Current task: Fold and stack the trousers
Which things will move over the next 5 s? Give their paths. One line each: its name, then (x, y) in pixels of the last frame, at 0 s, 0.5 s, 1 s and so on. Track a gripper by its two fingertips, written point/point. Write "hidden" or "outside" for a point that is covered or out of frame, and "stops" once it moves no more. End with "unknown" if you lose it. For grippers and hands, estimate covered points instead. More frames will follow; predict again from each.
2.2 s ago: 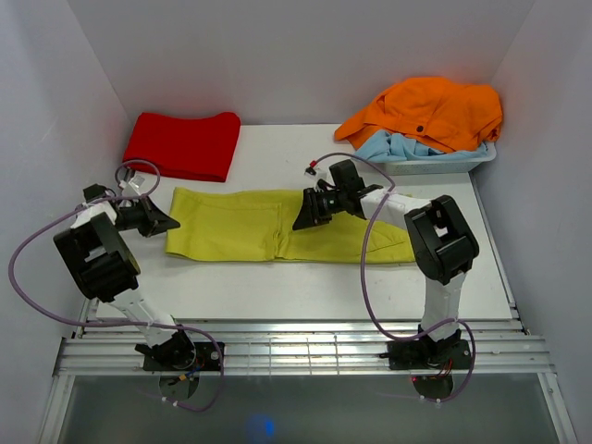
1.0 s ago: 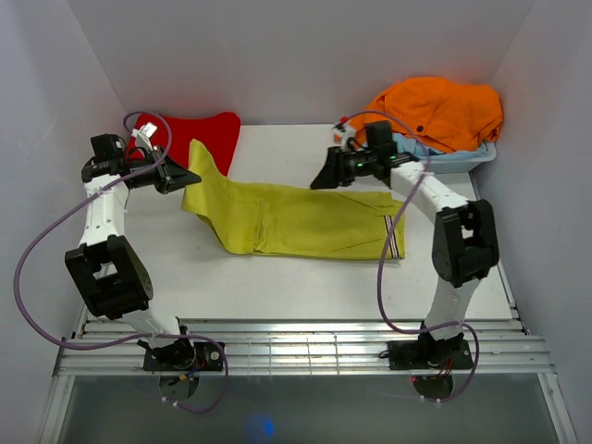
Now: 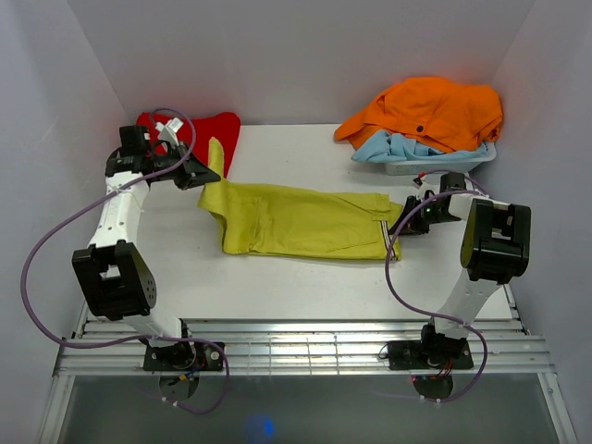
yellow trousers: (296, 216) (305, 222) (313, 229) (316, 230) stops
robot's left gripper: (220, 178)/(220, 178) (285, 186)/(285, 186) (338, 210)/(338, 210) (355, 218)/(355, 218) (370, 226)/(370, 226) (366, 235)/(384, 226) (322, 206)/(341, 196) (273, 208)/(280, 203) (255, 232)/(260, 225) (217, 216)/(225, 205) (210, 228)/(222, 216)
robot's right gripper: (390, 233)/(390, 233) (383, 234)/(383, 234) (377, 237)/(377, 237) (375, 237)/(375, 237) (372, 238)/(372, 238) (369, 239)/(369, 239) (383, 227)/(392, 230) (346, 216)/(354, 214) (355, 257)/(358, 256) (320, 216)/(325, 207) (264, 257)/(266, 245)

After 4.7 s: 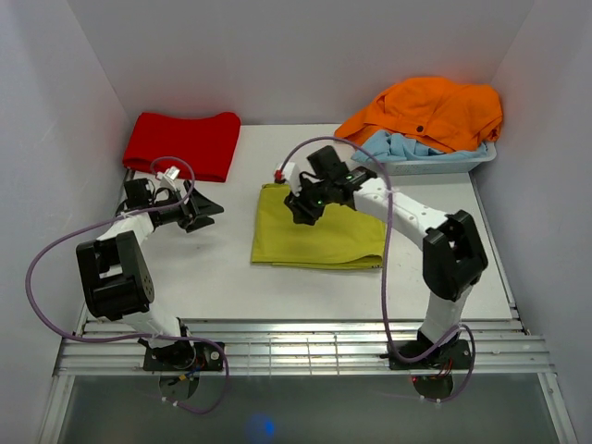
yellow trousers: (318, 228) (318, 228) (318, 228) (318, 228) (317, 228) (313, 229) (315, 224) (317, 219) (300, 189) (275, 175) (249, 158)
robot's left gripper: (215, 220)/(223, 209) (209, 229)/(222, 217) (206, 229)/(219, 217) (207, 232)/(220, 220) (226, 249)/(234, 231) (258, 244)/(265, 224) (270, 234)/(271, 224) (273, 222)/(276, 214) (254, 160)/(263, 159) (230, 144)/(240, 143) (204, 117)/(215, 115)
robot's right gripper: (295, 222)/(299, 211) (264, 258)/(266, 246) (261, 257)/(264, 243) (268, 271)/(270, 256) (266, 257)/(266, 257) (258, 243)/(258, 242) (256, 237)/(257, 235) (272, 220)/(278, 208) (321, 204)/(329, 196) stops

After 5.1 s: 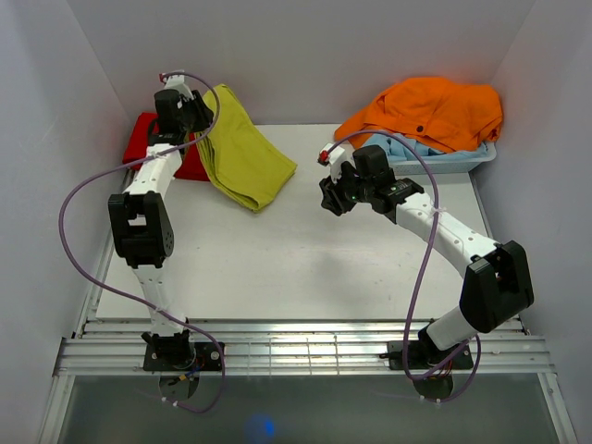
yellow trousers: (241, 153) (238, 164) (231, 168) (230, 168) (231, 168) (232, 168) (233, 160) (240, 144) (230, 127) (211, 129) (194, 129)
robot's left gripper: (204, 115)/(214, 113) (193, 162)/(201, 157) (179, 169)/(190, 160) (177, 164)/(179, 163) (188, 155)/(188, 155) (189, 156)/(189, 156) (198, 147)/(198, 147) (206, 129)/(206, 129) (182, 106)/(182, 106) (171, 101)/(171, 101) (131, 117)/(131, 117)
robot's right gripper: (322, 204)/(329, 197) (318, 211)/(324, 203) (310, 212)/(315, 206) (310, 212)/(315, 206) (298, 213)/(311, 206) (267, 194)/(282, 202) (272, 185)/(272, 185) (283, 168)/(284, 168) (264, 159)/(268, 158) (261, 165)/(265, 164) (274, 162)/(279, 161)

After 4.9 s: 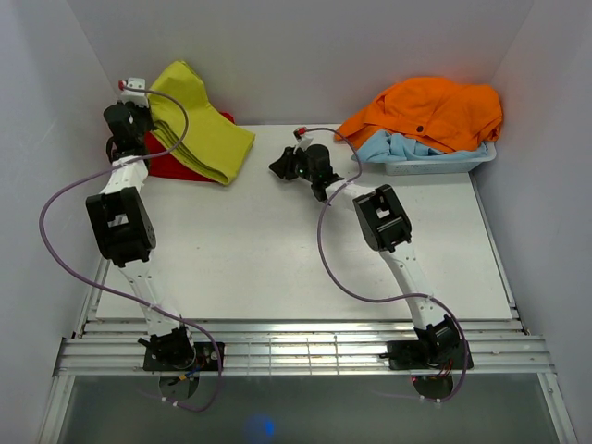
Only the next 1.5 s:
yellow trousers: (197, 127) (180, 140) (170, 146) (170, 146)
robot's left gripper: (146, 105)/(146, 105) (121, 146)/(124, 146) (100, 144)/(128, 142) (186, 151)/(210, 160)
robot's right gripper: (270, 166)/(274, 165) (279, 159)/(285, 156) (292, 164)/(304, 160) (326, 176)/(343, 170)

